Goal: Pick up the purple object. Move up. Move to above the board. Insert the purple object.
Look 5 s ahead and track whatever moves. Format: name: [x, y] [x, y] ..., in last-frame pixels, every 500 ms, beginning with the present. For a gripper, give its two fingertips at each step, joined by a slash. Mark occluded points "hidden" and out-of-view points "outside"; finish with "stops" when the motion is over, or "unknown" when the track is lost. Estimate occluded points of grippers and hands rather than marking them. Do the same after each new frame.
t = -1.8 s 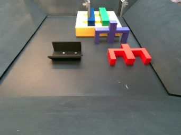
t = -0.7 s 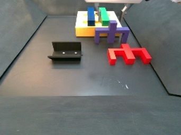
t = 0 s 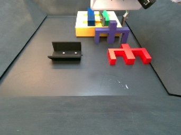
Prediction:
purple three-pronged block: [112, 32] [112, 32] [112, 32] [112, 32] [112, 32] [112, 31] [111, 27] [114, 12] hidden hidden hidden
gripper: [103, 25]/[121, 25] [104, 26]/[122, 26] [104, 26]/[122, 25] [109, 26]/[117, 26] [108, 26]/[116, 25] [108, 25]/[116, 25] [107, 25]/[115, 25] [108, 9]/[117, 9] outside outside outside

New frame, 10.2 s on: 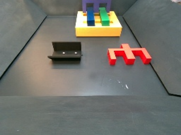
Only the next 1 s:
purple three-pronged block: [96, 3] [97, 6] [97, 8]
gripper: outside outside [93, 2]/[100, 2]

